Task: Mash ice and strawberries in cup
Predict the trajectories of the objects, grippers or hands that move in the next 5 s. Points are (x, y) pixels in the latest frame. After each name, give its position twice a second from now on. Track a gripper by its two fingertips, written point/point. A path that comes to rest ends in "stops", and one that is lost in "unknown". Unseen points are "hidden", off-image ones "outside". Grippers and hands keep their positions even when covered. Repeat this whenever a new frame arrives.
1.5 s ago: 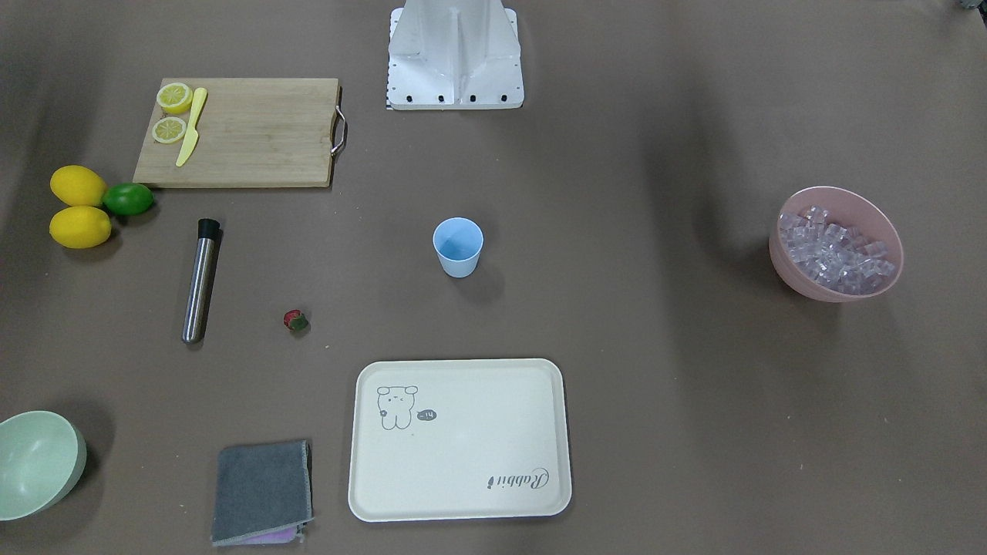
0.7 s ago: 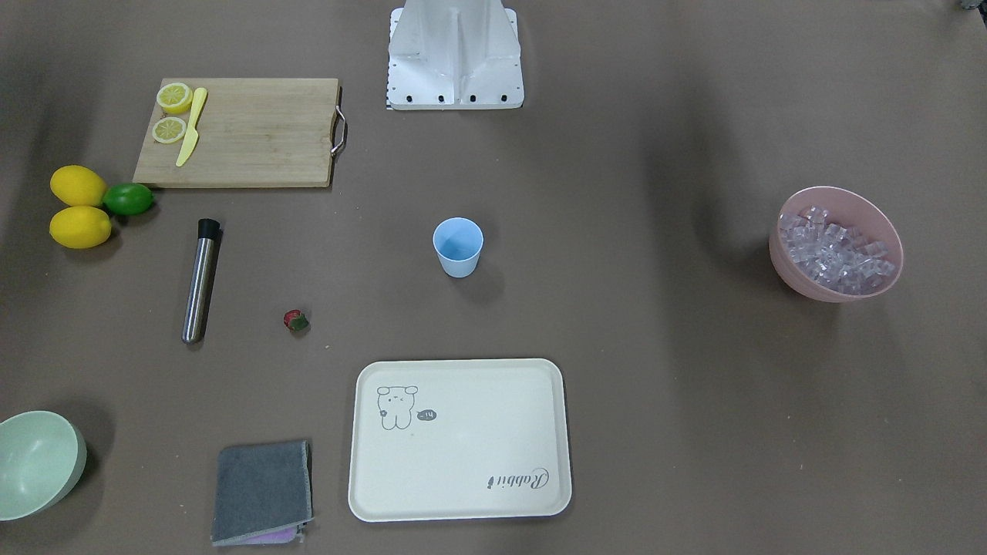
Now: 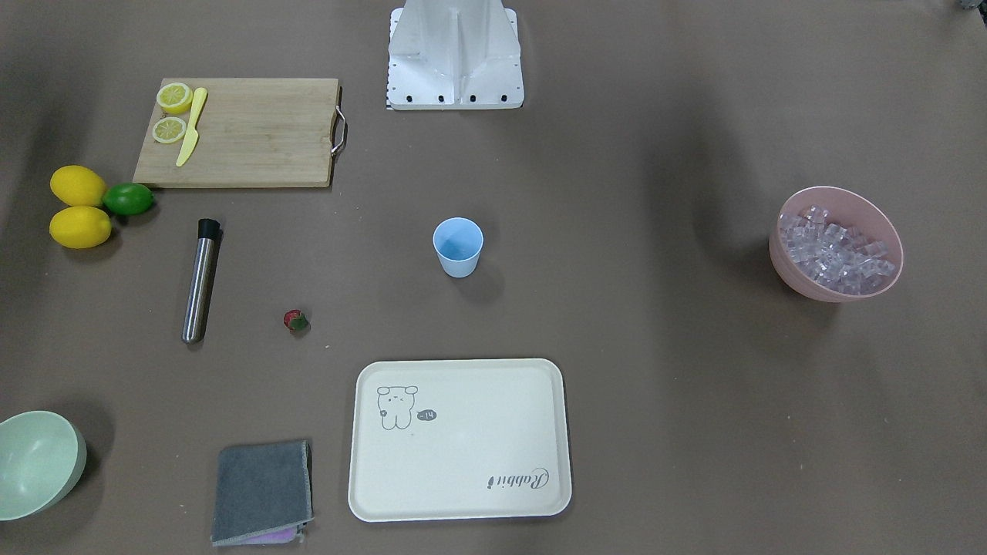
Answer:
robot's left gripper: outside outside outside outside/(984, 191) outside/(963, 195) (941, 229)/(881, 216) (881, 246)/(825, 234) (869, 241)/(817, 229) (853, 241)/(809, 231) (854, 238)/(812, 229) (846, 238)/(817, 232)
robot's right gripper: outside outside outside outside outside (27, 243)/outside (41, 241)/outside stops

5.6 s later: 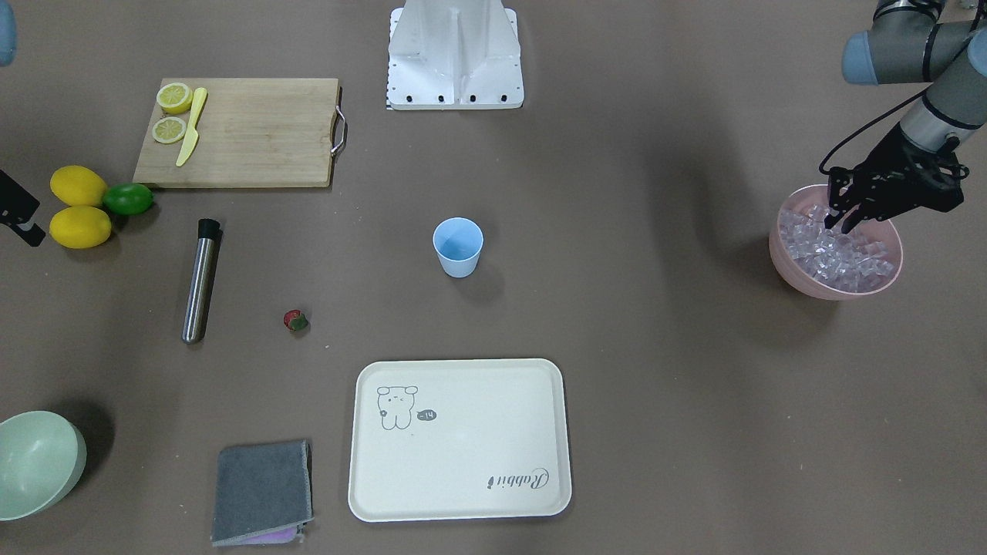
clear ice cube: (836, 228) (769, 236) (702, 244) (630, 243) (554, 233) (477, 223) (456, 222) (458, 225) (459, 235) (460, 245) (461, 253)
robot's left gripper: (840, 231)/(827, 227) (824, 235)/(811, 229) (740, 249)/(728, 244) (609, 250)/(596, 245) (502, 227)/(489, 223) (463, 220)/(449, 216) (461, 222)/(448, 218) (464, 227)/(451, 223) (468, 231)/(442, 223) (497, 231)/(444, 216) (570, 222)/(515, 207)

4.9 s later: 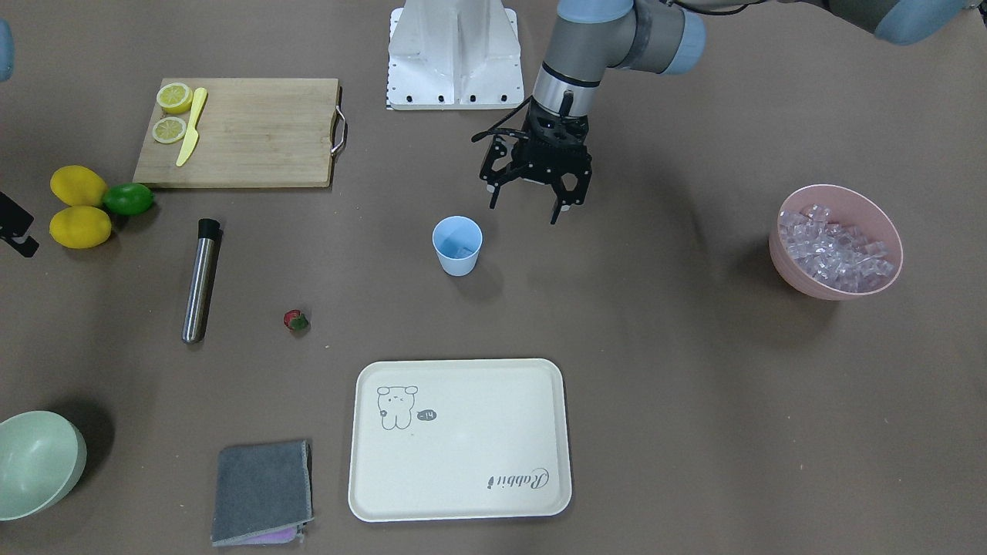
robot's left gripper: (547, 223)/(493, 208) (658, 225)/(601, 207) (788, 239)/(728, 216) (854, 259)/(797, 234) (886, 244)/(831, 222) (888, 232)/(834, 214) (866, 229)/(815, 213) (851, 228)/(802, 211) (842, 226)/(796, 210) (840, 226)/(797, 210) (830, 226)/(801, 215)

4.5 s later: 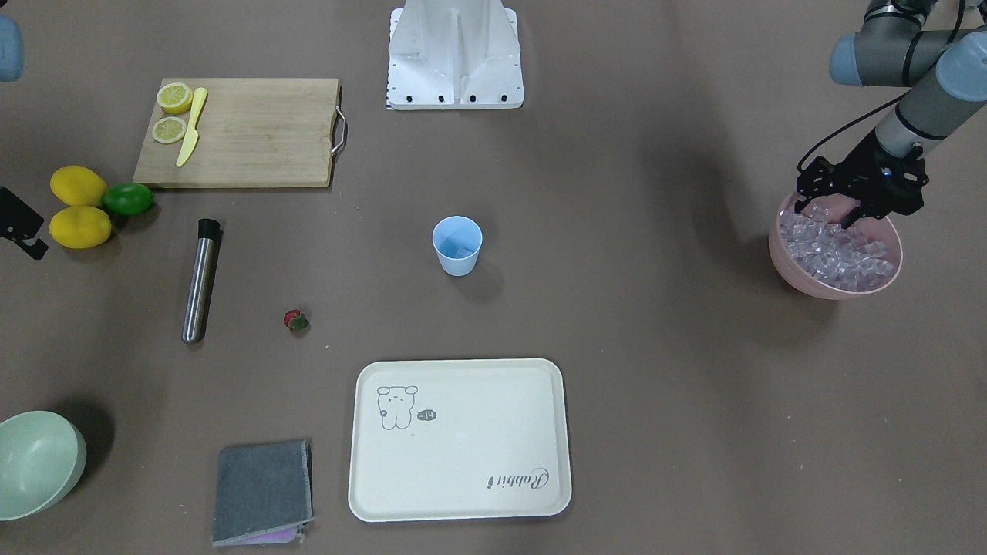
robot's left gripper: (840, 226)/(797, 210) (832, 226)/(800, 215) (821, 224)/(808, 220) (817, 223)/(817, 223) (819, 223)/(810, 219) (835, 223)/(801, 211) (840, 222)/(807, 211) (844, 220)/(815, 211) (842, 220)/(816, 212) stops

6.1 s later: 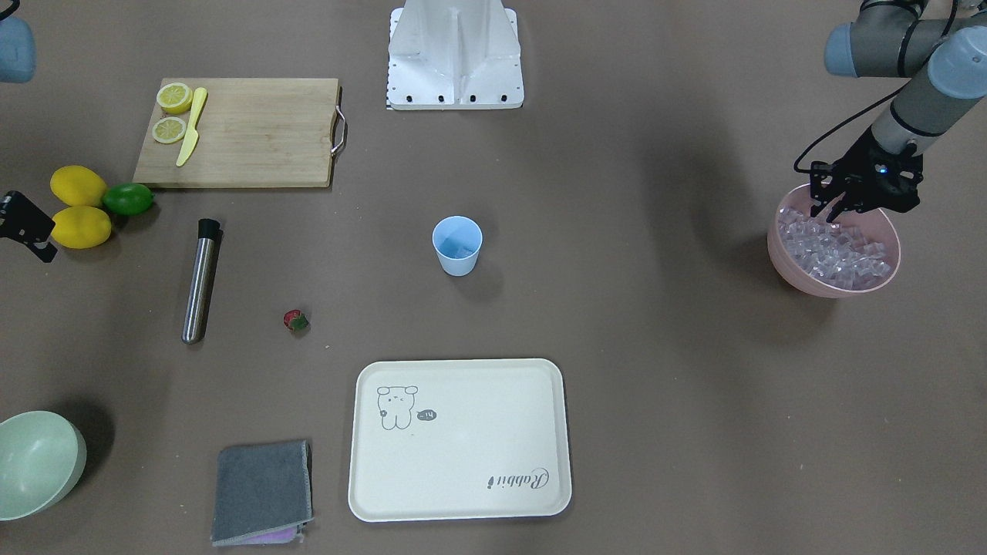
clear ice cube: (820, 219) (836, 229) (777, 243) (660, 242) (536, 236) (494, 234) (464, 227) (454, 219) (456, 225) (458, 230) (456, 238)
robot's left gripper: (826, 219)/(813, 215) (840, 230)/(826, 225) (793, 252)/(779, 246) (641, 245)/(627, 240) (535, 241)/(521, 237) (480, 234)/(466, 231) (470, 235)/(456, 231) (460, 225)/(446, 222) (463, 235)/(449, 232) (464, 237)/(449, 234) (486, 235)/(430, 221)

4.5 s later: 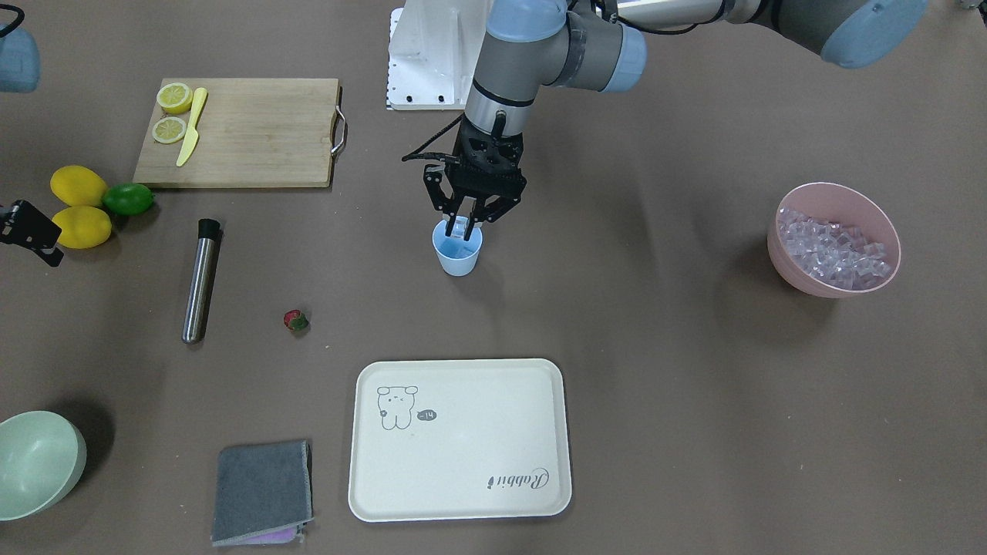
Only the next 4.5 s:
robot's left gripper: (464, 237)/(450, 234) (484, 235)/(432, 223) (534, 232)/(476, 217) (658, 247)/(599, 225) (807, 263)/(743, 236) (882, 260)/(820, 234) (881, 275)/(829, 254) (871, 274)/(822, 256) (851, 271)/(803, 253) (851, 267)/(804, 249)

